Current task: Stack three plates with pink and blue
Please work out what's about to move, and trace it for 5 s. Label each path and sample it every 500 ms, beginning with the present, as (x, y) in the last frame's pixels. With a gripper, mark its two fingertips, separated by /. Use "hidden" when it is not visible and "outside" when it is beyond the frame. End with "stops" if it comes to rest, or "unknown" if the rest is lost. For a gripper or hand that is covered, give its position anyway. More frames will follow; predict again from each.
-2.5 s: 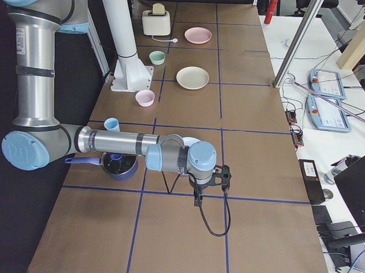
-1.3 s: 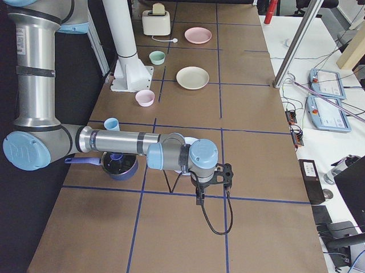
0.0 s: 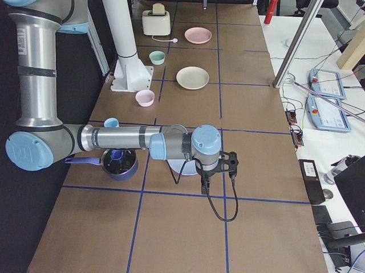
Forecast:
pink plate: (198, 35) (198, 35) (198, 35) (198, 35) (198, 35) (198, 35) (200, 31) (201, 31) (203, 41) (205, 52) (201, 61)
robot's left gripper: (202, 12)/(203, 15) (199, 24)/(200, 27) (196, 28)/(197, 32) (196, 29)/(196, 33) (195, 31)/(196, 34) (195, 33)/(195, 33) (195, 29)/(195, 29) (200, 23)/(200, 24) (206, 29)/(206, 29) (201, 45)/(201, 45) (187, 61)/(187, 61)

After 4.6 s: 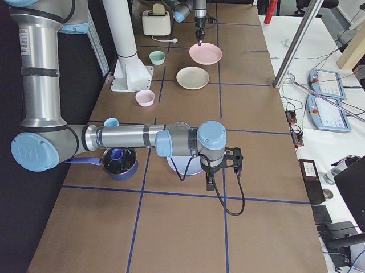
pink plate: (205, 53) (200, 63) (195, 73) (193, 77) stops
blue plate: (188, 156) (188, 156) (188, 156) (188, 156) (188, 156) (188, 156) (188, 156) (188, 156) (189, 156) (191, 153) (199, 134)
robot's left gripper: (199, 48)/(199, 48) (186, 63)/(186, 63) (184, 65)/(185, 65) (184, 61)/(187, 64) (188, 53)/(193, 56) (188, 45)/(193, 48) (190, 40)/(194, 43) (191, 34)/(194, 38) (193, 28)/(196, 32) (196, 22)/(198, 26) (201, 14)/(202, 19)
robot's right gripper: (211, 165)/(211, 186) (211, 165)/(210, 186) (211, 165)/(210, 185) (211, 163)/(211, 184) (208, 160)/(206, 179) (198, 160)/(196, 177) (193, 164)/(191, 181) (191, 166)/(188, 181) (189, 168)/(187, 181) (188, 173)/(188, 175) (190, 166)/(190, 167)

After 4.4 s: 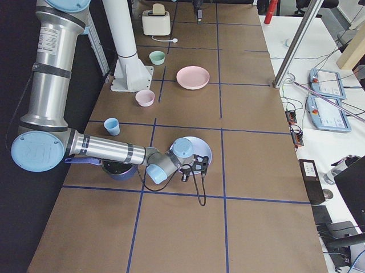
blue plate: (190, 155) (198, 136) (206, 116) (211, 96) (211, 76) (208, 69) (200, 73) (193, 76) stops
robot's left gripper: (196, 22)/(198, 27) (201, 14)/(202, 20) (205, 9)/(205, 14) (207, 5)/(205, 10) (207, 4)/(205, 9) (207, 4)/(205, 9) (207, 4)/(205, 9) (207, 4)/(205, 9) (206, 4)/(205, 9) (206, 2)/(205, 7) (205, 1)/(204, 5)
robot's right gripper: (188, 173)/(188, 175) (190, 167)/(189, 168) (196, 143)/(196, 144) (211, 107)/(211, 108) (212, 85)/(212, 86) (200, 80)/(200, 80) (193, 81)/(193, 82) (191, 81)/(191, 83) (192, 76)/(191, 85) (202, 77)/(201, 89) (216, 95)/(219, 107)

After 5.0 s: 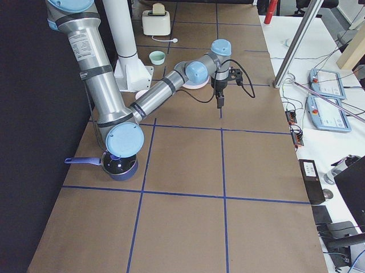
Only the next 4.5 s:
robot's right gripper: (216, 95)/(219, 108) (219, 121)/(224, 136) (204, 157)/(209, 175) (198, 168)/(201, 188) (198, 173)/(199, 193) (198, 175)/(199, 195) stops

